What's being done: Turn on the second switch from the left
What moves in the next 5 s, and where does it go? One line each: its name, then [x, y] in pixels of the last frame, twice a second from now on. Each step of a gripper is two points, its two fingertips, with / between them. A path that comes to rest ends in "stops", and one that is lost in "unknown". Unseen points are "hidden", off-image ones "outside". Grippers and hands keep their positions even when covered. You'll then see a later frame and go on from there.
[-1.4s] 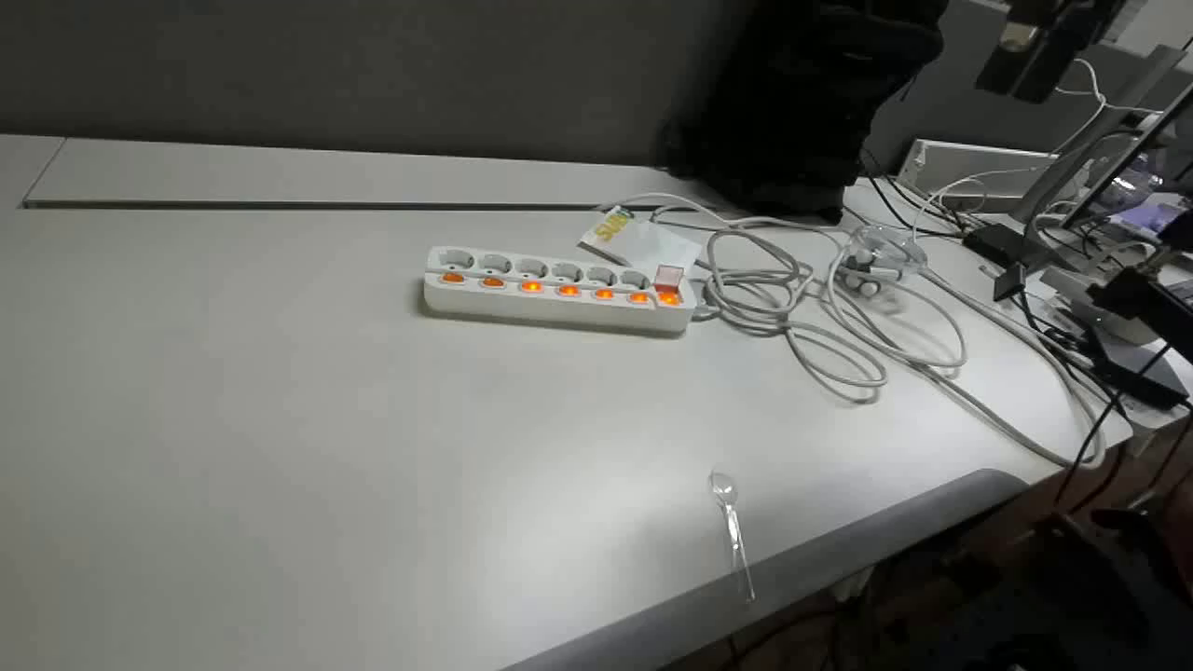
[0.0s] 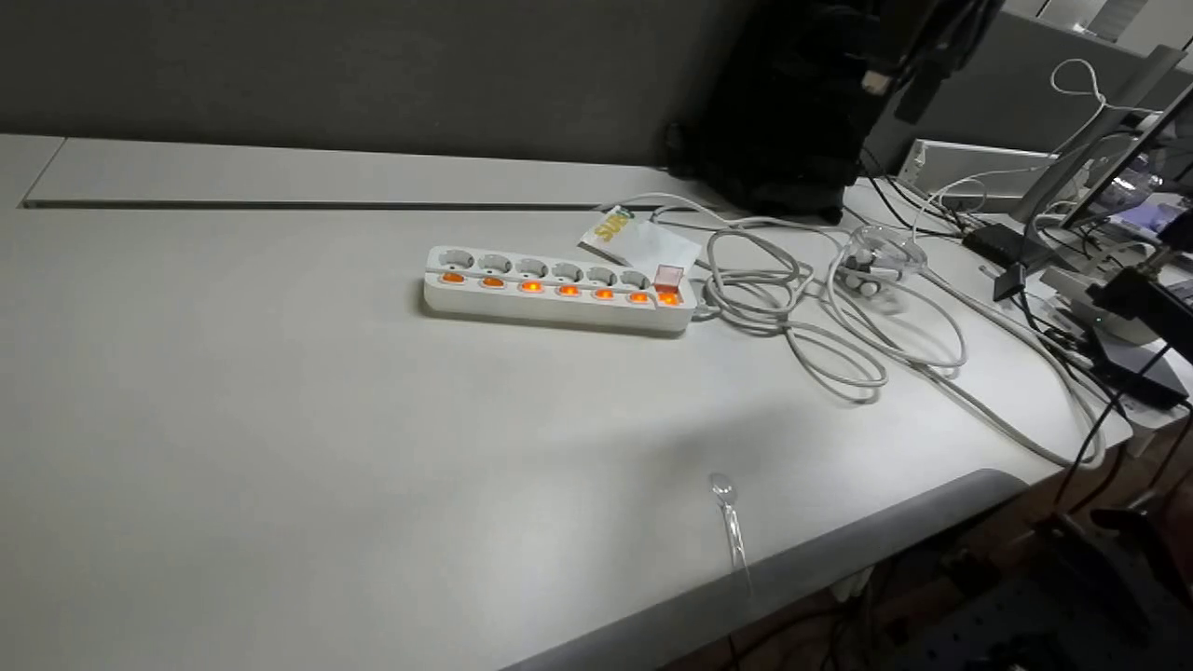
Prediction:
gripper: [899, 119]/[859, 125] [755, 182]/[705, 197] [648, 203]/[604, 217] [597, 184]/[582, 188] [587, 193]/[587, 193] [581, 196]/[580, 196] [530, 222]/[530, 222] [505, 234]/[504, 234] [504, 247]/[503, 248] [505, 268]/[504, 268] [489, 283]/[488, 283]

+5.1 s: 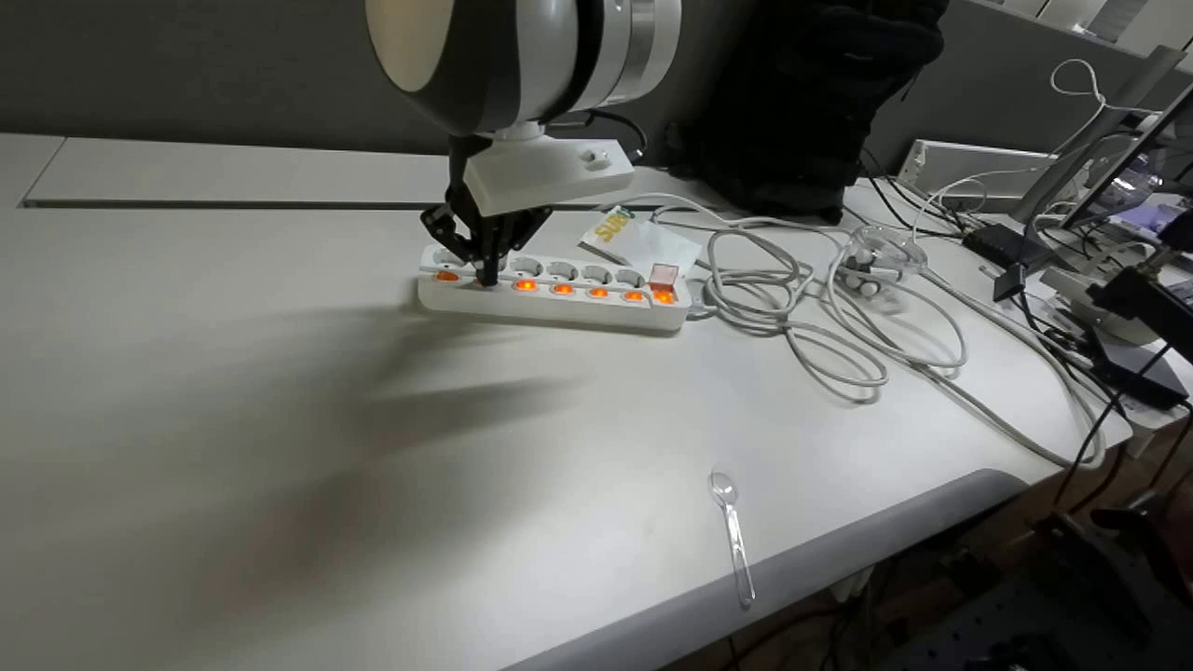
gripper: [485, 282]/[484, 282] [464, 278]/[463, 279] [467, 268]/[467, 268] [470, 273]/[469, 273] [471, 274]/[471, 274] [463, 262]/[462, 262] [477, 263]/[477, 263] [494, 269]/[493, 269] [487, 284]/[487, 285] [488, 285]/[487, 285] [496, 295]/[496, 295]

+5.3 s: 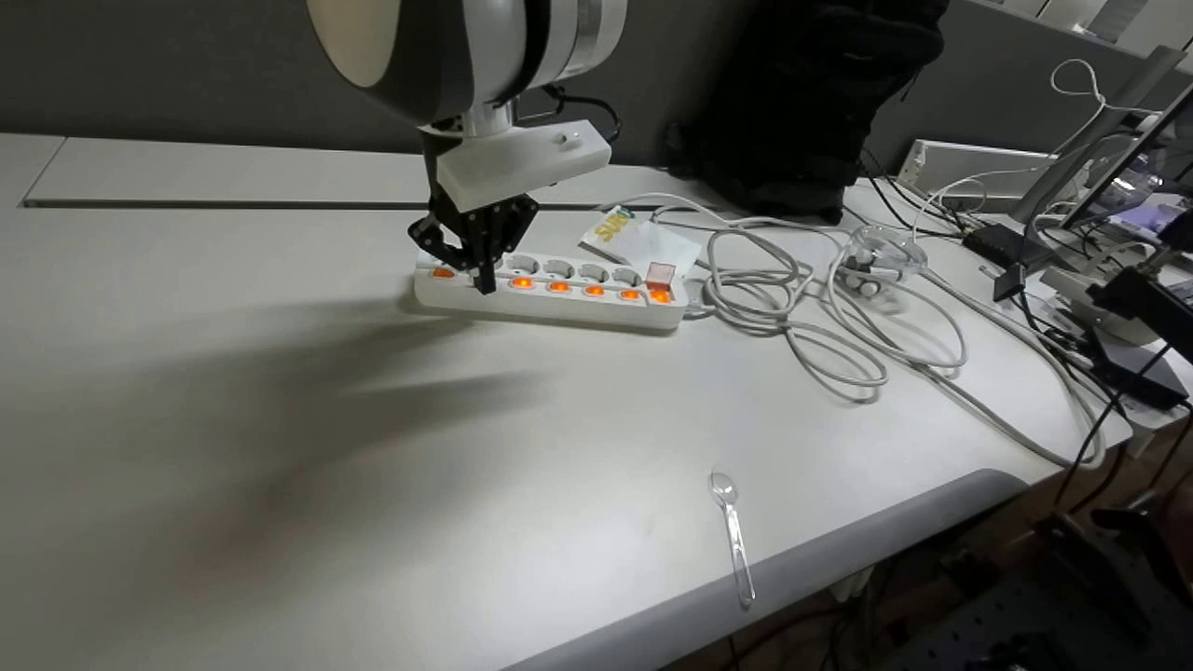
gripper: [484, 289]/[483, 290] [438, 266]/[438, 266] [464, 259]/[463, 259] [468, 266]/[467, 266] [478, 269]/[478, 269] [482, 275]/[481, 275] [482, 275]/[481, 276] [494, 279]/[493, 280] [481, 276]/[481, 276] [450, 266]/[449, 266] [447, 263]/[447, 264]

